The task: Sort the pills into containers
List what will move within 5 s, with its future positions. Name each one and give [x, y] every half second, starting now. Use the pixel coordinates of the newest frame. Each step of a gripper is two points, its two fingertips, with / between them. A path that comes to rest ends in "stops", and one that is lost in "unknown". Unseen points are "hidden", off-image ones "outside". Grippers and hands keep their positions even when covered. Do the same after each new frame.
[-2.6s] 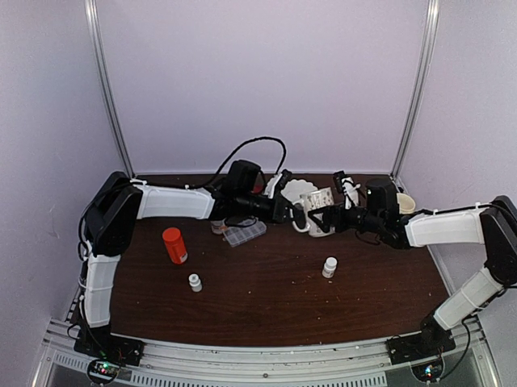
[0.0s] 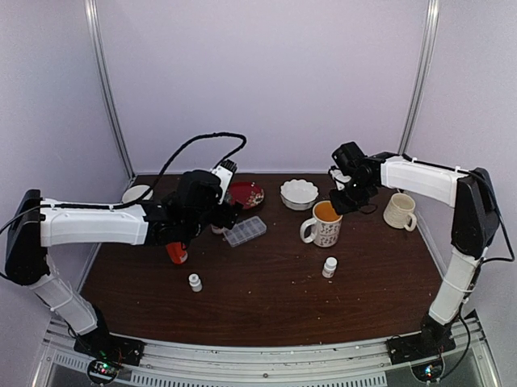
patterned mug with orange interior: [324, 224] [340, 215] stops
clear plastic pill organizer: [245, 231] [245, 231] [245, 231] [245, 231] [261, 245] [278, 258] [288, 273] [290, 277] [289, 276] [287, 274] [285, 271]
robot's left gripper: [206, 186]/[237, 203] [219, 188]/[246, 204] [235, 199]/[256, 220] [237, 214]/[256, 233] [238, 225]/[254, 240] [268, 251]/[285, 261] [267, 232]/[290, 240] [252, 251]/[269, 258] [258, 258]/[265, 261] [260, 277]/[265, 279] [263, 280]/[269, 284]
robot's right gripper: [340, 209]/[341, 209] [351, 197]/[366, 196] [352, 192]/[372, 190] [351, 173]/[377, 171] [349, 177]/[373, 174] [338, 196]/[360, 191] [318, 227]/[341, 223] [295, 257]/[323, 259] [291, 270]/[302, 270] [300, 283]/[305, 283] [281, 261]/[297, 258]

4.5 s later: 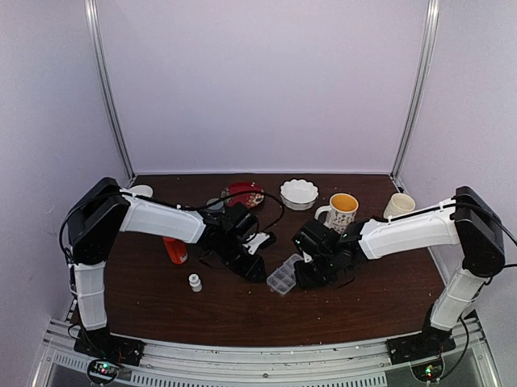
clear plastic pill organizer: [287, 274] [285, 271] [287, 271] [290, 271] [291, 275] [291, 275] [291, 276] [290, 268] [281, 249] [266, 242] [260, 241]
robot's left gripper: [260, 277]/[265, 280] [261, 280]/[267, 284] [240, 264]/[250, 271] [220, 242]/[235, 253] [219, 236]/[236, 248] [220, 229]/[239, 238] [216, 227]/[237, 235] [225, 231]/[244, 237] [238, 221]/[256, 228] [249, 213]/[256, 222] [256, 216]/[257, 223]
robot's right gripper: [298, 282]/[304, 281] [281, 262]/[299, 258] [271, 259]/[302, 256] [271, 259]/[303, 259] [279, 263]/[312, 261] [273, 270]/[305, 266] [278, 277]/[306, 270] [278, 269]/[300, 263] [269, 251]/[289, 247] [257, 243]/[269, 238] [253, 244]/[261, 237]

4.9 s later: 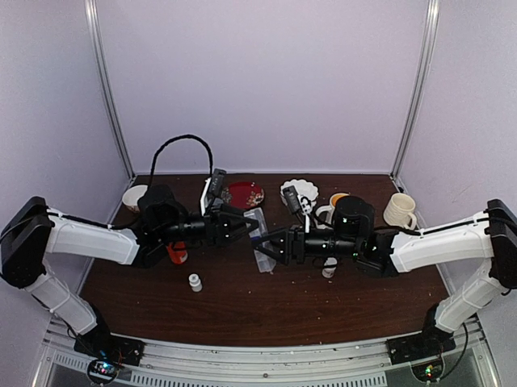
clear plastic pill organizer: [261, 240] [257, 243] [253, 244] [253, 244] [256, 244] [261, 244] [266, 243] [262, 241] [268, 241] [269, 244] [271, 246]
robot's left gripper: [255, 216]/[257, 223] [252, 221]/[257, 225] [243, 223]/[254, 225] [243, 226]/[255, 228] [242, 227]/[255, 229] [248, 225]/[261, 227] [252, 225]/[264, 227] [250, 222]/[262, 225] [258, 221]/[268, 225] [260, 225]/[270, 229] [263, 226]/[273, 230]
robot's right gripper: [253, 244]/[261, 238] [252, 247]/[267, 238] [253, 239]/[275, 231] [246, 246]/[266, 237] [255, 245]/[264, 242] [263, 244]/[270, 241] [270, 243]/[276, 241] [272, 244]/[287, 239] [273, 251]/[283, 246] [272, 244]/[277, 242] [279, 248]/[280, 248]

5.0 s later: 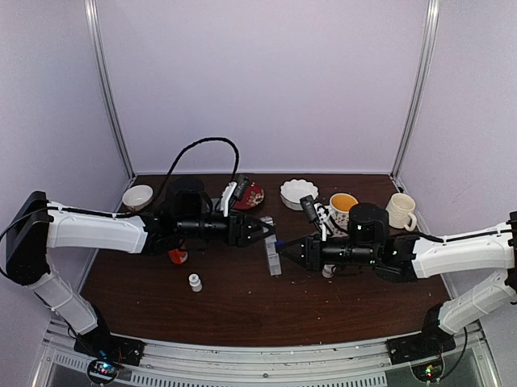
clear plastic pill organizer: [271, 246] [272, 255] [273, 263] [274, 268] [277, 271] [280, 273] stops
robot's left gripper: [263, 225]/[273, 230] [245, 226]/[266, 233] [243, 238]/[264, 244] [246, 249]/[261, 253] [252, 254]/[261, 257] [250, 257]/[259, 260] [248, 258]/[257, 262] [250, 254]/[259, 258] [249, 253]/[257, 256] [247, 259]/[252, 261] [257, 261]/[260, 262]
robot's right gripper: [279, 248]/[279, 247] [284, 251]/[285, 250] [282, 259]/[282, 258] [282, 260]/[283, 260] [289, 256]/[291, 256] [303, 266]/[315, 265] [302, 259]/[314, 257] [295, 260]/[309, 256] [292, 260]/[304, 256] [294, 260]/[297, 259] [299, 267]/[301, 267]

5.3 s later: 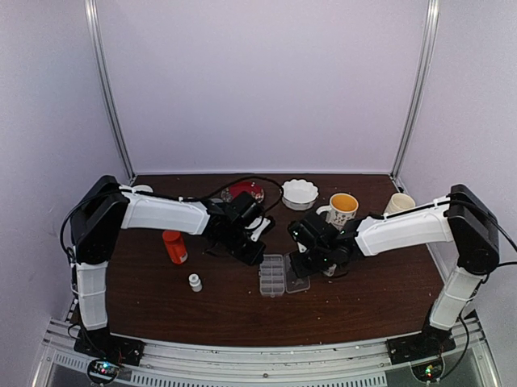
robot's left gripper: [259, 261]/[261, 262] [259, 259]/[262, 261] [249, 248]/[254, 252] [250, 242]/[258, 247] [222, 217]/[243, 224] [196, 196]/[226, 201] [201, 200]/[229, 209] [201, 209]/[224, 217] [211, 199]/[229, 204] [208, 200]/[231, 206] [211, 203]/[226, 207]
robot's right gripper: [296, 266]/[298, 266] [292, 269]/[294, 269] [286, 257]/[287, 257] [291, 248]/[292, 248] [285, 240]/[287, 240] [295, 235]/[299, 234] [304, 221]/[315, 218] [303, 240]/[322, 233] [299, 235]/[318, 227] [294, 232]/[313, 224] [291, 229]/[309, 220]

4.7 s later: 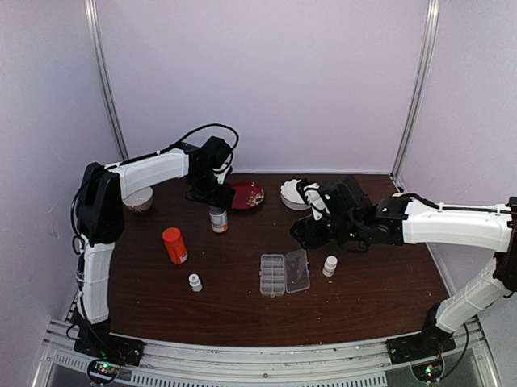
pill bottle with grey cap: [218, 215] [228, 226] [243, 246] [238, 258] stops
robot's left gripper: [209, 203]/[229, 208] [216, 209]/[230, 213] [237, 230]/[251, 240] [229, 240]/[249, 250] [207, 230]/[236, 242] [189, 228]/[219, 237] [175, 223]/[204, 227] [179, 223]/[207, 230] [180, 218]/[207, 227] stops
robot's right gripper: [292, 231]/[311, 222] [286, 231]/[305, 222] [282, 233]/[300, 227] [286, 236]/[303, 232] [277, 234]/[305, 232] [245, 204]/[277, 201] [224, 235]/[255, 221] [218, 251]/[244, 234] [226, 243]/[248, 232] [223, 249]/[247, 237] [228, 256]/[249, 244]

